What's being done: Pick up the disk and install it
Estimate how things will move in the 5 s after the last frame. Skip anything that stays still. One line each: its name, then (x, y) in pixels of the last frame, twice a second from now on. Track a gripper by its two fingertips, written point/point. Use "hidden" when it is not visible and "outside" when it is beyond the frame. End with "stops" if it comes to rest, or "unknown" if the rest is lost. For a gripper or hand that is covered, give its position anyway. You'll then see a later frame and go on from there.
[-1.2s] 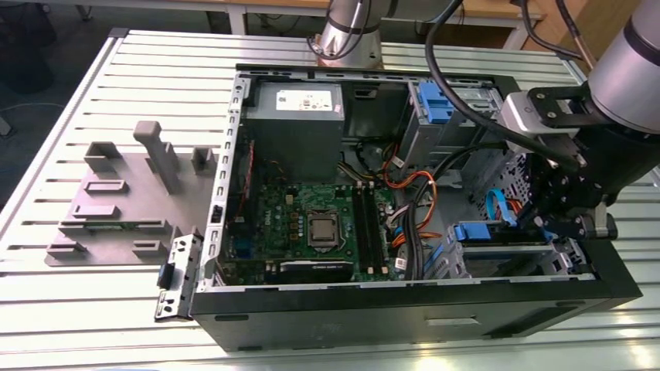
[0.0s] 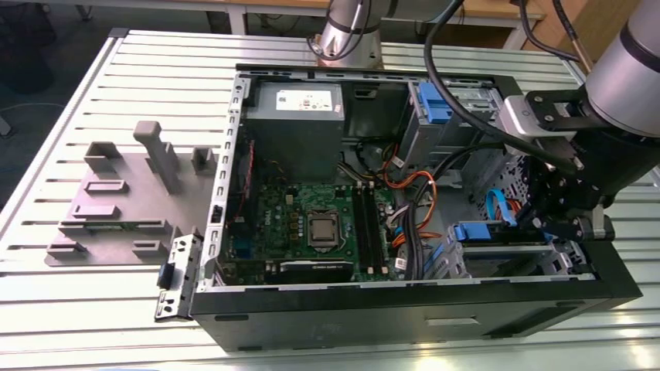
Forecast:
robot gripper: (511, 228)/(528, 237) (511, 228)/(528, 237) (511, 229)/(527, 238) (510, 230)/(527, 238) (510, 230)/(527, 238) (513, 228)/(530, 238) (515, 225)/(532, 236) (519, 220)/(534, 233) (520, 216)/(533, 230) (522, 213)/(532, 227) (518, 210)/(525, 226)

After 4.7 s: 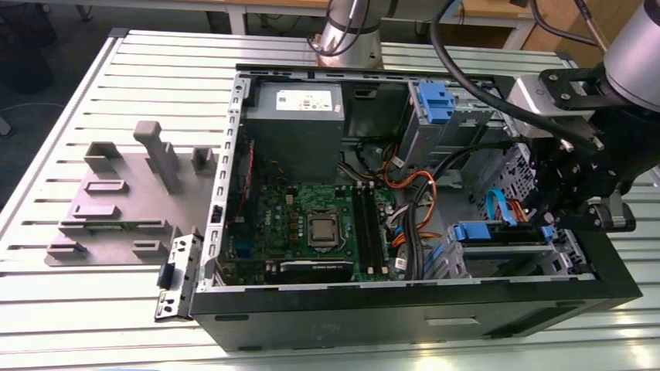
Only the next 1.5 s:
robot gripper: (523, 211)/(531, 226) (514, 209)/(522, 226) stops

